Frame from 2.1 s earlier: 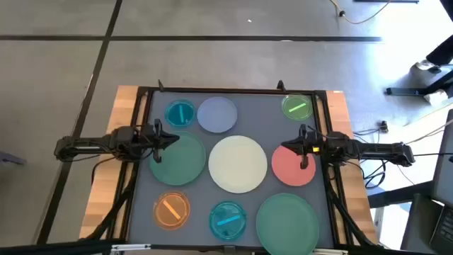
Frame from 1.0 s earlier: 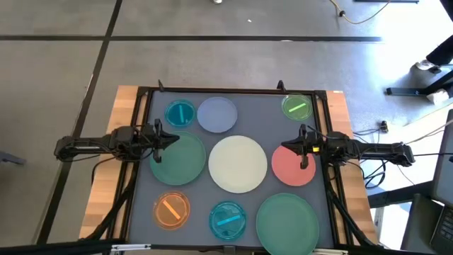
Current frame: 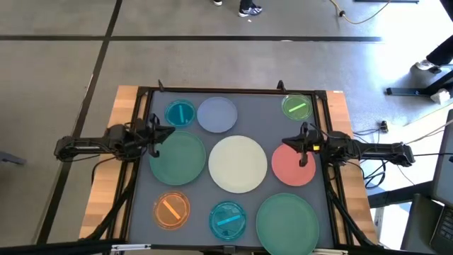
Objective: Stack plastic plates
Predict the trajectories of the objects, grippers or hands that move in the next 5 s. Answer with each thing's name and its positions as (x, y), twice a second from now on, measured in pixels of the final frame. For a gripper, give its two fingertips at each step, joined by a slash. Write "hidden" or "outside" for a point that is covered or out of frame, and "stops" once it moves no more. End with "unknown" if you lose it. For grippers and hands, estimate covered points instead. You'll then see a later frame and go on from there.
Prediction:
robot's left gripper: (174, 129)/(174, 130) (174, 131)/(174, 132) (182, 132)/(182, 132) (201, 136)/(201, 136) (216, 134)/(216, 134) (220, 133)/(222, 140) (205, 153)/(208, 161) (196, 171)/(200, 179) (195, 176)/(198, 184) (195, 175)/(198, 182) (196, 177)/(197, 180)
robot's right gripper: (282, 141)/(282, 140) (286, 132)/(286, 132) (285, 132)/(285, 132) (286, 131)/(286, 131) (285, 132)/(285, 132) (286, 131)/(286, 131) (282, 127)/(282, 127) (277, 129)/(277, 129) stops

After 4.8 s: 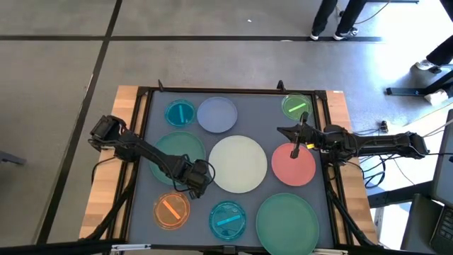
green plastic plate: (178, 158) (183, 155) (183, 154) (197, 152) (212, 151) (230, 155) (247, 161) (246, 162) (242, 162) stops
robot's left gripper: (195, 176)/(197, 180) (196, 178)/(196, 178) (194, 177)/(194, 177) (194, 173)/(194, 173) (209, 171)/(209, 171) (229, 178)/(229, 178) (234, 183)/(234, 184) (235, 183)/(234, 184) (236, 182)/(234, 187) (232, 179)/(230, 183) (224, 171)/(224, 176)
robot's right gripper: (277, 129)/(277, 129) (277, 129)/(277, 129) (277, 129)/(277, 129) (277, 129)/(277, 129) (277, 130)/(277, 129) (276, 134)/(276, 134) (275, 139)/(275, 139) (275, 139)/(275, 139) (275, 143)/(275, 140) (275, 149)/(275, 142) (272, 151)/(272, 144)

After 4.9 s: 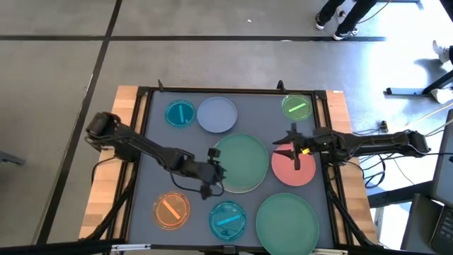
robot's right gripper: (273, 151)/(273, 144) (269, 152)/(269, 145) (269, 154)/(269, 148) (267, 156)/(266, 150) (273, 172)/(271, 165) (282, 184)/(281, 177) (279, 194)/(277, 187) (277, 196)/(275, 189) stops

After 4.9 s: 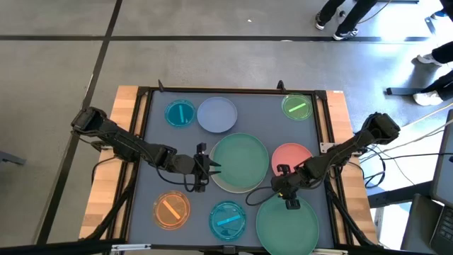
green plastic plate: (287, 225) (287, 224) (287, 224) (286, 223) (284, 222) (277, 214) (257, 195) (251, 171) (243, 164) (238, 161) (238, 161)
robot's right gripper: (278, 197)/(277, 190) (278, 194)/(277, 193) (278, 193)/(278, 193) (277, 192)/(277, 192) (277, 190)/(277, 190) (274, 182)/(274, 182) (260, 166)/(260, 166) (252, 140)/(252, 140) (253, 126)/(253, 126) (250, 130)/(250, 130) (252, 136)/(254, 132)

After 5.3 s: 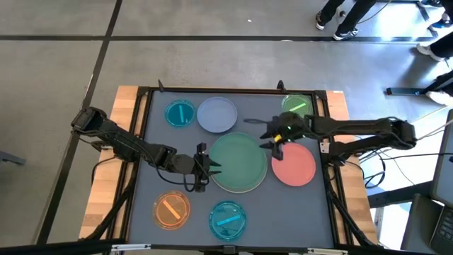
pink plastic plate: (293, 164) (293, 164) (293, 164) (293, 164) (292, 160) (292, 155) (287, 151) (269, 154) (251, 157) (240, 157) (238, 157)
robot's left gripper: (221, 167)/(221, 172) (223, 158)/(224, 163) (224, 150)/(225, 155) (224, 156)/(224, 161) (224, 156)/(224, 161) (224, 156)/(224, 161) (224, 156)/(224, 161) (224, 157)/(224, 161) (224, 157)/(224, 161) (224, 153)/(224, 158) (224, 153)/(224, 158)
robot's right gripper: (260, 147)/(260, 139) (274, 163)/(274, 155) (284, 177)/(284, 169) (286, 187)/(285, 179) (285, 186)/(285, 178) (286, 181)/(286, 179) (290, 167)/(290, 167) (279, 165)/(279, 165) (261, 176)/(261, 176) (250, 174)/(250, 174) (247, 176)/(247, 176)

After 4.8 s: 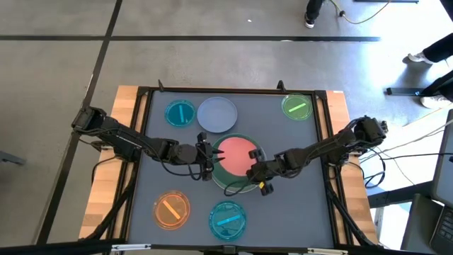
robot's left gripper: (224, 153)/(224, 158) (224, 153)/(224, 158) (224, 153)/(224, 158) (225, 135)/(226, 140) (212, 108)/(217, 113) (200, 109)/(205, 113) (206, 124)/(207, 131) (208, 126)/(208, 133) (209, 129)/(209, 134) (209, 129)/(209, 129) (216, 129)/(216, 129)
robot's right gripper: (247, 175)/(247, 175) (247, 177)/(247, 177) (252, 180)/(249, 172) (267, 169)/(265, 160) (268, 155)/(268, 145) (265, 145)/(266, 135) stops

